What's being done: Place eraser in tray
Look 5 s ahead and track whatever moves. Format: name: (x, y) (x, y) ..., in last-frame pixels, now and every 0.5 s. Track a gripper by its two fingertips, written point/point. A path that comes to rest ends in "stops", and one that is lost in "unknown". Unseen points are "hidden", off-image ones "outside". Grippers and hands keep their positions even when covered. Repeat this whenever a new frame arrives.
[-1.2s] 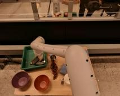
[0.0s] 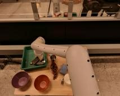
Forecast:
black eraser: (35, 61) (36, 60) (36, 61) (38, 62) stops
robot's right gripper: (39, 58)/(38, 57) (42, 60)/(36, 55) (43, 60)/(35, 54) stops

